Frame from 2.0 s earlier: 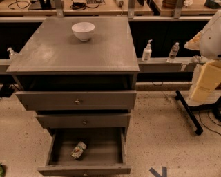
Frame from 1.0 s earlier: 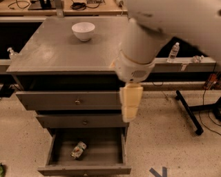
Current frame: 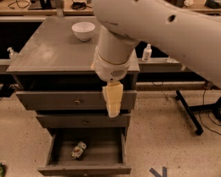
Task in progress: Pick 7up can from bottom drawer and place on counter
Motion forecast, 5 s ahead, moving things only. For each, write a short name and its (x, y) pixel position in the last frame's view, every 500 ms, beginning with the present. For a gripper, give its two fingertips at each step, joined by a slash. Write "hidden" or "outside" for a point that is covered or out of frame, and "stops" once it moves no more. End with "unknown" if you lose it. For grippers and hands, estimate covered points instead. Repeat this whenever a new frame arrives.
robot gripper with yellow fingers: (113, 116)/(92, 67) (97, 111)/(69, 74) (88, 111)/(56, 84) (87, 118)/(55, 93) (81, 131)/(48, 113) (81, 134)/(48, 117) (78, 141)/(45, 128) (78, 150)/(44, 139) (78, 150)/(42, 139) (82, 153)/(52, 141) (85, 159)/(58, 148)

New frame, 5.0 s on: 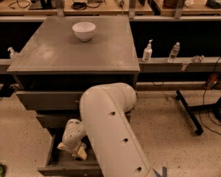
robot gripper with yellow fingers: (85, 159)/(58, 148) (85, 158)/(58, 146) (86, 157)/(60, 145) (89, 157)/(65, 144) (92, 156)/(69, 142) (93, 154)/(72, 140) (92, 154)/(71, 139) (92, 154)/(71, 140) (91, 154)/(71, 140) (90, 154)/(70, 141) (86, 153)/(72, 143)

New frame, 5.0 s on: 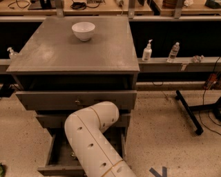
green and white 7up can: (79, 150) hidden (77, 146) (81, 140) (82, 138) (81, 143) (81, 146) (84, 143) (86, 139) (87, 131) (86, 127)
robot gripper with yellow fingers: (86, 153)/(72, 143) (83, 152)/(74, 145) (81, 147)/(73, 142) (84, 141)/(76, 136) (85, 139)/(77, 134) (83, 144)/(77, 139) (82, 148)/(77, 142) (85, 145)/(80, 139) (86, 141)/(81, 136) (87, 133)/(83, 127) (86, 129)/(83, 123)

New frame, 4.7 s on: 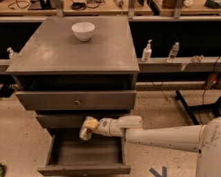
green and white 7up can: (88, 128) (85, 127) (83, 125) (80, 124) (79, 120) (78, 114) (80, 105) (81, 94) (82, 83) (82, 72) (81, 62)
robot gripper with yellow fingers: (88, 130)/(84, 124) (86, 129)/(82, 122) (84, 128)/(80, 120) (81, 127)/(79, 119) (80, 122)/(77, 115) (80, 116)/(76, 109) (82, 107)/(77, 100) (83, 97)/(78, 89) (84, 86)/(79, 77) (86, 75)/(80, 65) (85, 66)/(78, 55)

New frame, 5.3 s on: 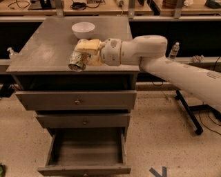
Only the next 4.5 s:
green and white 7up can: (80, 55) (80, 48) (83, 45) (88, 47) (92, 50) (93, 50) (93, 48) (80, 50) (60, 45) (52, 44)
robot gripper with yellow fingers: (84, 61)/(75, 48) (84, 55)/(75, 40) (88, 52)/(78, 35) (93, 54)/(83, 38) (97, 57)/(86, 41) (98, 57)/(87, 41) (98, 56)/(87, 39) (102, 62)/(86, 31) (104, 64)/(87, 29) (104, 64)/(87, 31)

